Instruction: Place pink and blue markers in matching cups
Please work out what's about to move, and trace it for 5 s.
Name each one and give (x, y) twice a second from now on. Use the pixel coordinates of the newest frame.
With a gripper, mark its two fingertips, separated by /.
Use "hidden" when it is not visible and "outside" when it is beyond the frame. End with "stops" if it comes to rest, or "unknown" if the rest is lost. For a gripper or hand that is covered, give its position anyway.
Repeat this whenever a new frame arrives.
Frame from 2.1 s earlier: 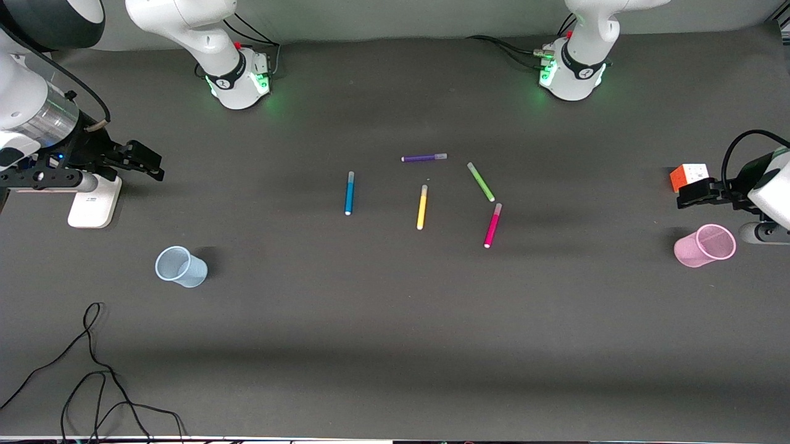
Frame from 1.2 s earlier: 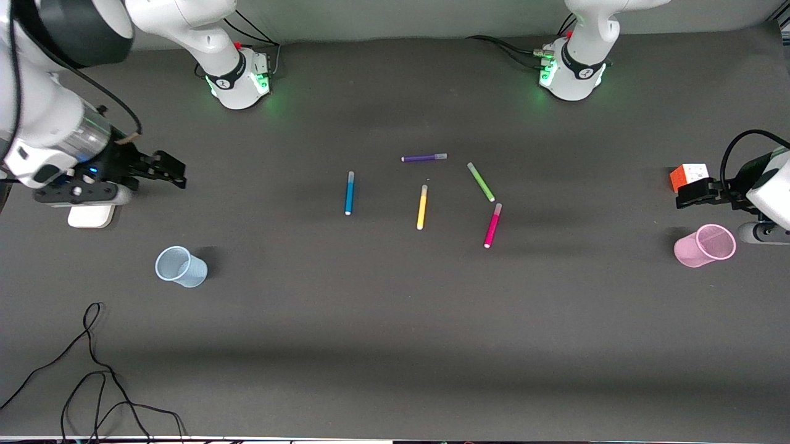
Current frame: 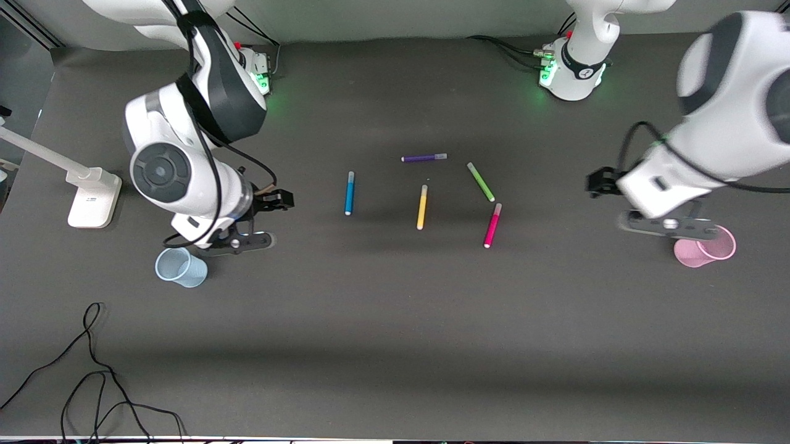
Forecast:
blue marker: (349, 194) (349, 194) (349, 194) (349, 194) (349, 194) hidden hidden hidden hidden hidden (292, 234)
pink marker: (492, 226) (492, 226) hidden hidden hidden (492, 226) (499, 225) (536, 221) (573, 217) hidden (681, 220)
robot's left gripper: (597, 193)/(645, 200) (530, 212)/(572, 221) (496, 212)/(531, 223) (486, 219)/(517, 229) (478, 222)/(507, 232) (478, 224)/(504, 233) (486, 229)/(495, 232) (492, 233)/(498, 235) (558, 219)/(564, 222) (607, 212)/(614, 216) (681, 217)/(687, 222)
robot's right gripper: (243, 211)/(284, 205) (280, 212)/(316, 207) (313, 209)/(346, 207) (324, 209)/(355, 207) (331, 204)/(361, 202) (339, 201)/(359, 199) (346, 201)/(352, 200) (342, 201)/(355, 200) (344, 202)/(349, 202) (335, 219)/(340, 219) (286, 242)/(292, 242)

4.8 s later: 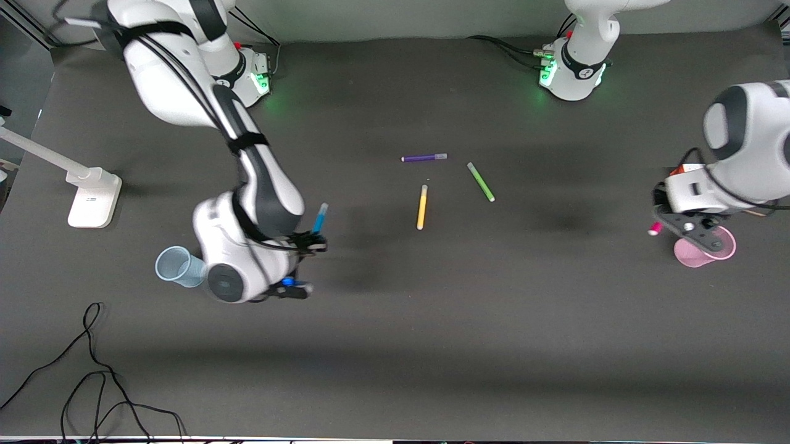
blue marker: (316, 227) (250, 246) (180, 269) (133, 280) (130, 277) (145, 272) (156, 266) (163, 265) (170, 271) (177, 262) (176, 261)
pink marker: (667, 218) (707, 223) (707, 228) (707, 235) (706, 242) (688, 254) (647, 269) stops
robot's left gripper: (658, 214)/(665, 218) (701, 221)/(707, 227) (697, 227)/(701, 233) (696, 237)/(699, 243) (690, 243)/(693, 249) (697, 246)/(702, 256) (698, 233)/(717, 267) (697, 233)/(717, 267) (687, 234)/(704, 269) (665, 240)/(684, 274) (646, 247)/(665, 277)
robot's right gripper: (311, 233)/(317, 234) (238, 252)/(245, 253) (156, 271)/(163, 274) (116, 281)/(123, 284) (118, 277)/(124, 279) (136, 272)/(142, 273) (146, 266)/(152, 268) (152, 266)/(158, 267) (152, 266)/(159, 267) (144, 264)/(166, 268) (134, 263)/(169, 269)

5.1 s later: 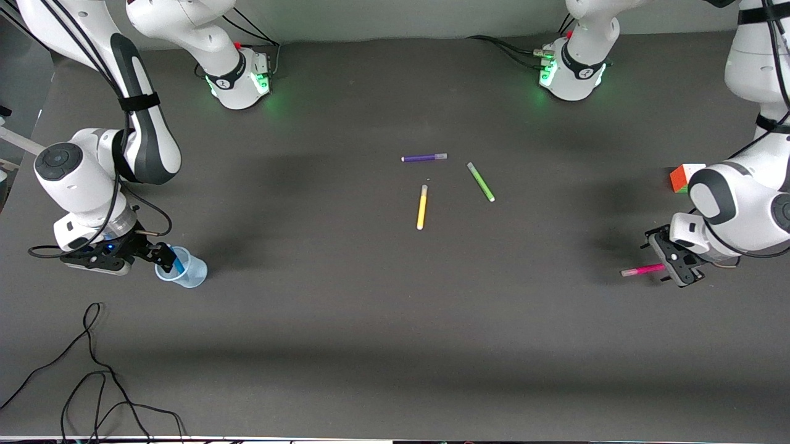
pink marker: (647, 269) (647, 269) (648, 271) (656, 282) (669, 284) (699, 264) (713, 237) (711, 228) (712, 234) (712, 239) (711, 244)
robot's left gripper: (644, 249)/(662, 278) (633, 263)/(650, 292) (636, 269)/(647, 291) (645, 282)/(647, 288) (656, 286)/(658, 292) (690, 259)/(691, 266) (702, 232)/(702, 239) (698, 221)/(698, 228) (696, 223)/(696, 229) (701, 225)/(702, 231) (709, 214)/(713, 244)
robot's right gripper: (133, 264)/(168, 270) (121, 265)/(158, 272) (96, 260)/(135, 268) (102, 250)/(140, 258) (101, 247)/(139, 254) (97, 241)/(136, 248) (105, 232)/(144, 239) (89, 211)/(129, 216) (91, 197)/(132, 199) (94, 191)/(136, 193) (93, 191)/(137, 192)

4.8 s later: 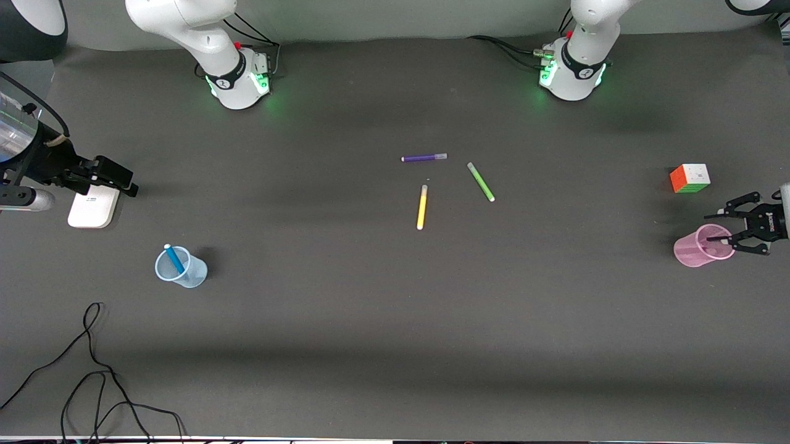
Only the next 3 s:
robot's left gripper: (706, 219)/(708, 239) (726, 214)/(733, 253) (723, 205)/(744, 244) (642, 192)/(685, 214) (634, 188)/(683, 199) (622, 179)/(671, 183) (626, 181)/(678, 187)

